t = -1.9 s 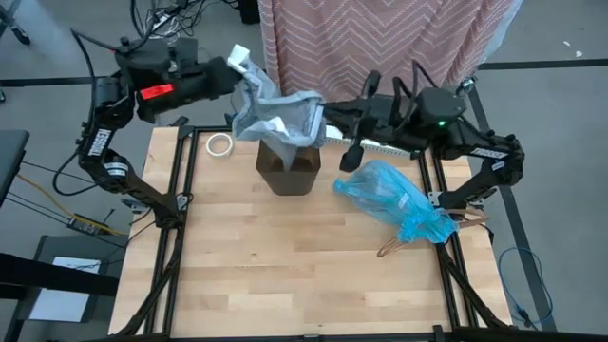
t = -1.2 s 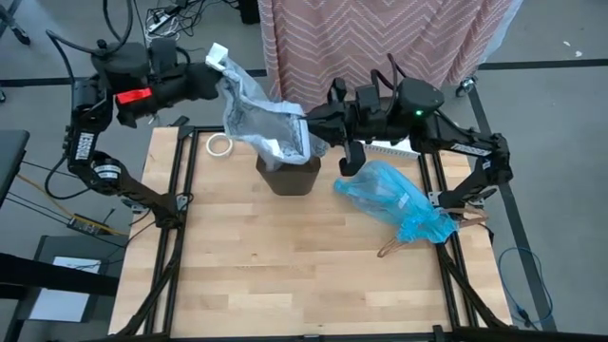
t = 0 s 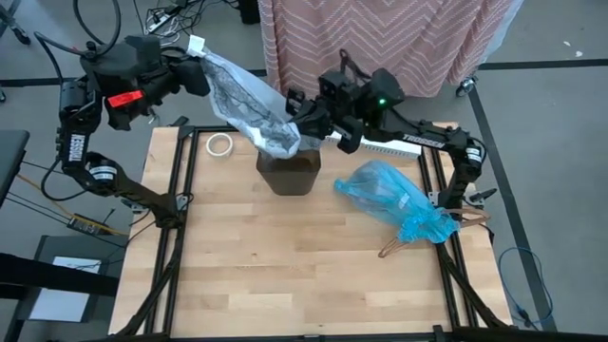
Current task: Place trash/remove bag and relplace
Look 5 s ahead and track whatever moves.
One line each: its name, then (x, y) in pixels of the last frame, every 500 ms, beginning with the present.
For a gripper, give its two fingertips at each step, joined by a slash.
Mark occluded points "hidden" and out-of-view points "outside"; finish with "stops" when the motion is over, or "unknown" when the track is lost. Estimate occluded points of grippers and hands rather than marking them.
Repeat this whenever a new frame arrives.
gray plastic trash bag: (255, 106) (259, 114) (264, 121) (260, 127) (254, 130) (269, 127) (289, 112) (288, 118) (286, 121) (287, 126) (290, 132)
robot's left gripper: (200, 54)/(201, 54) (197, 60)/(198, 60) (194, 66)/(194, 66) (203, 70)/(203, 70) (208, 76)/(208, 76) (212, 77)/(213, 77) (238, 80)/(238, 80) (256, 76)/(257, 76) (257, 73)/(257, 73) (263, 74)/(263, 74) (263, 84)/(263, 84)
robot's right gripper: (289, 125)/(289, 125) (275, 129)/(275, 129) (288, 122)/(288, 122) (274, 118)/(274, 118) (259, 135)/(259, 135) (290, 111)/(290, 111) (311, 67)/(311, 67) (298, 81)/(298, 81) (280, 80)/(280, 80) (305, 97)/(305, 97) (328, 113)/(328, 113)

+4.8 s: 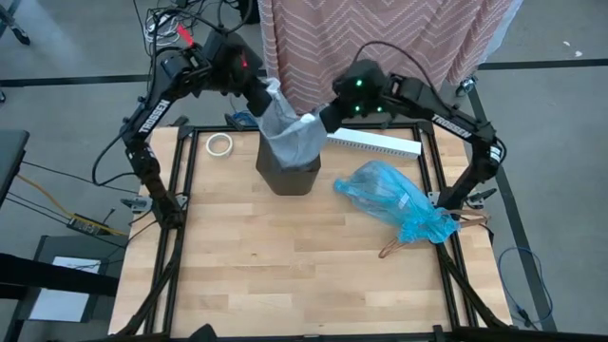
gray plastic trash bag: (291, 131) (290, 134) (289, 137) (288, 141) (290, 144) (292, 144) (292, 141) (292, 140) (288, 141) (287, 140) (284, 137)
robot's left gripper: (265, 86)/(265, 86) (257, 93)/(257, 93) (257, 124)/(257, 124) (246, 126)/(246, 126) (254, 134)/(254, 134) (256, 132)/(256, 132) (255, 131)/(255, 131) (253, 129)/(254, 129) (253, 129)/(254, 129) (254, 128)/(254, 129) (250, 107)/(250, 107)
robot's right gripper: (323, 107)/(323, 107) (334, 117)/(334, 117) (341, 123)/(341, 123) (338, 140)/(338, 140) (341, 154)/(342, 152) (333, 131)/(340, 114) (335, 131)/(339, 113) (322, 113)/(325, 93) (306, 127)/(306, 109) (312, 134)/(312, 130) (306, 129)/(306, 129)

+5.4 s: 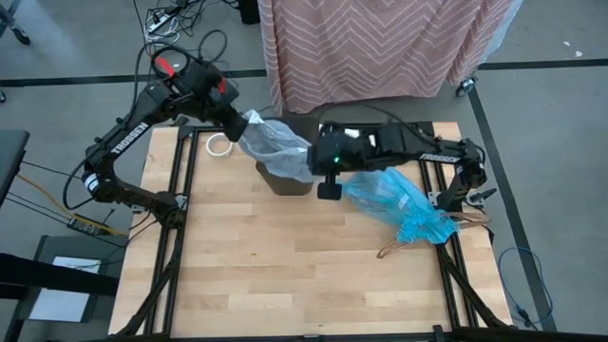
gray plastic trash bag: (276, 148) (280, 129) (280, 133) (278, 134) (277, 137) (279, 151) (282, 157) (285, 157) stops
robot's left gripper: (246, 122)/(246, 122) (253, 97)/(253, 98) (252, 95)/(252, 95) (254, 86)/(254, 87) (251, 104)/(251, 104) (247, 125)/(247, 125) (253, 148)/(253, 149) (246, 123)/(246, 124) (244, 152)/(245, 152) (244, 162)/(244, 162) (256, 167)/(256, 167)
robot's right gripper: (311, 161)/(311, 161) (311, 129)/(311, 129) (300, 121)/(300, 121) (303, 131)/(303, 131) (304, 137)/(304, 137) (311, 174)/(311, 174) (319, 184)/(319, 184) (325, 157)/(325, 157) (328, 182)/(328, 182) stops

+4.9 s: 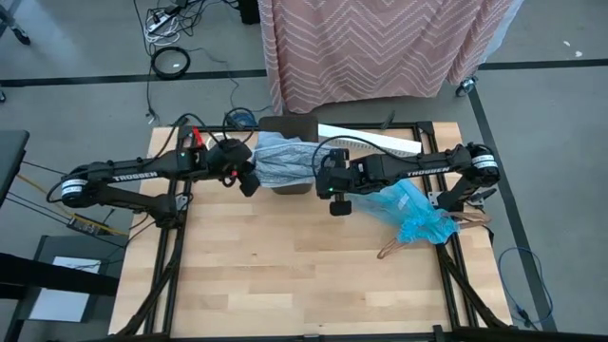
robot's left gripper: (256, 166)/(256, 166) (256, 171)/(256, 171) (255, 166)/(255, 167) (253, 164)/(254, 166) (251, 161)/(253, 168) (251, 162)/(254, 175) (243, 152)/(247, 166) (233, 131)/(242, 144) stops
robot's right gripper: (327, 181)/(327, 181) (331, 177)/(331, 177) (333, 183)/(334, 174) (332, 186)/(333, 170) (327, 176)/(331, 157) (325, 172)/(330, 152) (326, 169)/(331, 148) (320, 138)/(325, 117) (313, 146)/(313, 128) (307, 149)/(307, 134) (309, 152)/(309, 141)

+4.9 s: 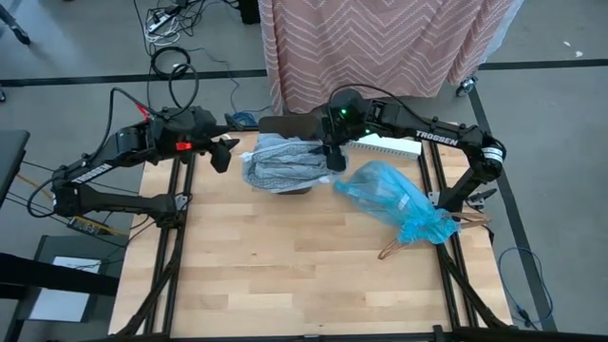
gray plastic trash bag: (292, 162) (292, 162) (293, 162) (293, 162) (293, 162) (293, 162) (293, 162) (294, 161) (295, 157) (295, 152) (294, 149)
robot's left gripper: (231, 130)/(240, 140) (231, 130)/(240, 140) (231, 130)/(240, 141) (231, 130)/(240, 140) (231, 131)/(240, 140) (231, 131)/(240, 141) (230, 130)/(240, 140) (262, 155)/(266, 164) (276, 177)/(277, 179) (276, 180)/(276, 180) (275, 175)/(276, 176)
robot's right gripper: (309, 152)/(308, 141) (311, 149)/(310, 144) (322, 114)/(322, 112) (335, 139)/(335, 133) (327, 139)/(328, 131) (324, 149)/(324, 142) (322, 147)/(322, 146) (319, 138)/(319, 138) (316, 128)/(316, 128) (314, 110)/(314, 110) (317, 106)/(317, 106)

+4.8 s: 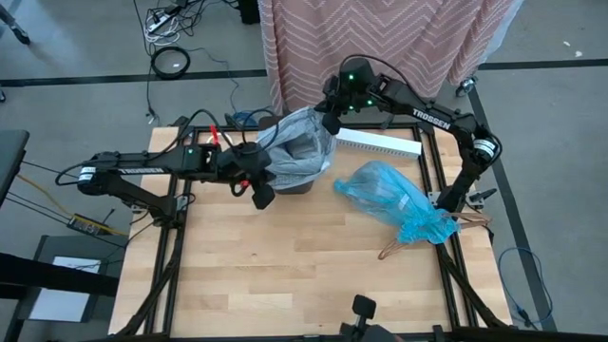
gray plastic trash bag: (295, 149) (293, 149) (293, 150) (292, 150) (290, 146) (289, 147) (288, 148) (283, 151) (276, 153) (272, 152) (270, 152)
small dark trash bin: (289, 155) (289, 155) (289, 155) (288, 155) (287, 154) (285, 152) (284, 152) (278, 152) (273, 152) stops
robot's left gripper: (276, 176)/(276, 177) (275, 175)/(275, 176) (271, 177)/(271, 177) (270, 175)/(270, 176) (270, 175)/(270, 176) (273, 165)/(273, 165) (261, 144)/(261, 144) (267, 178)/(267, 178) (245, 170)/(246, 170) (225, 113)/(226, 113) (231, 95)/(231, 95)
robot's right gripper: (315, 109)/(315, 109) (316, 110)/(316, 110) (317, 117)/(317, 117) (316, 125)/(316, 125) (309, 109)/(309, 109) (309, 110)/(309, 110) (307, 113)/(307, 113) (307, 113)/(307, 113) (304, 107)/(304, 107) stops

